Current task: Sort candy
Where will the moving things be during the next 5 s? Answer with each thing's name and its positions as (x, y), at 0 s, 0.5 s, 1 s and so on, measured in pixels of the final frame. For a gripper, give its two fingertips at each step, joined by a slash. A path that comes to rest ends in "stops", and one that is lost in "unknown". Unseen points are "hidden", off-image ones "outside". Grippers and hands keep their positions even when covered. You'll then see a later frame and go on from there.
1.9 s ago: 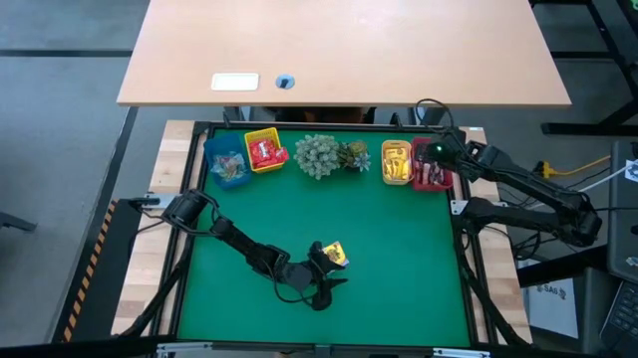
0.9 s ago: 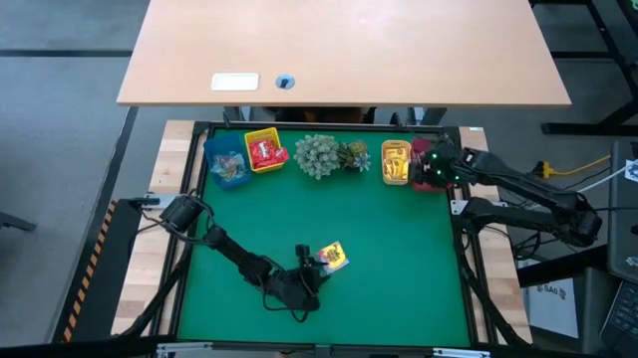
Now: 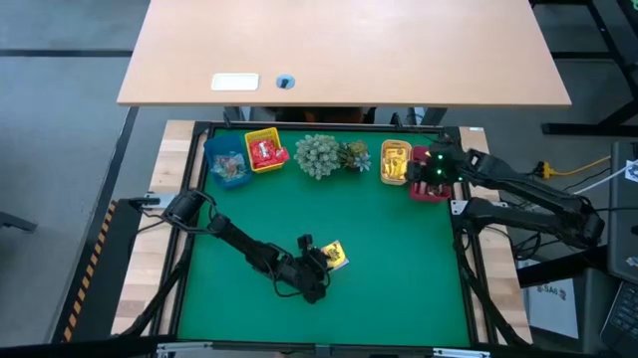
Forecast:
yellow candy packet: (332, 256) (333, 257) (336, 261) (339, 263) (341, 263) (343, 264) (344, 264) (352, 255) (361, 218) (378, 171) (398, 154)
robot's left gripper: (328, 260)/(330, 269) (328, 264)/(328, 265) (335, 269)/(335, 269) (338, 269)/(338, 269) (340, 269)/(340, 269) (343, 270)/(343, 270) (343, 267)/(344, 271) (348, 262)/(350, 268) (344, 233)/(346, 241) (280, 187)/(282, 195) (245, 184)/(246, 190)
robot's right gripper: (404, 175)/(414, 178) (396, 183)/(403, 185) (377, 224)/(383, 218) (363, 253)/(370, 245) (346, 269)/(353, 265) (343, 271)/(347, 268) (345, 270)/(346, 270) (349, 258)/(349, 258) (362, 221)/(362, 221) (380, 173)/(380, 173) (399, 152)/(399, 152)

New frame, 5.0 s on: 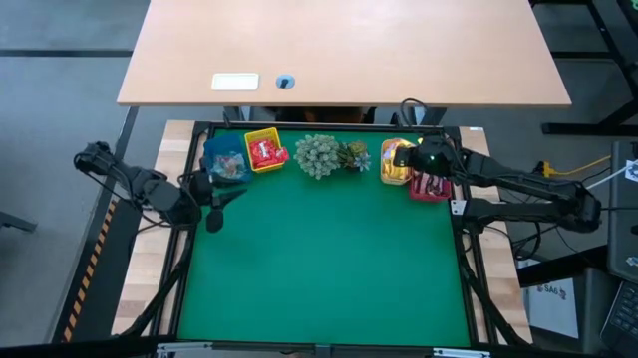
robot's left gripper: (246, 184)/(247, 191) (237, 183)/(238, 189) (246, 197)/(246, 204) (234, 183)/(235, 190) (241, 169)/(244, 176) (247, 173)/(250, 179) (251, 182)/(252, 188) stops
robot's right gripper: (399, 152)/(399, 152) (396, 157)/(396, 157) (390, 163)/(391, 163) (389, 160)/(397, 160) (398, 151)/(406, 151) (400, 155)/(407, 154) (417, 177)/(418, 177) (412, 196)/(412, 196) (404, 200)/(403, 200) (401, 189)/(401, 189) (397, 195)/(397, 195)

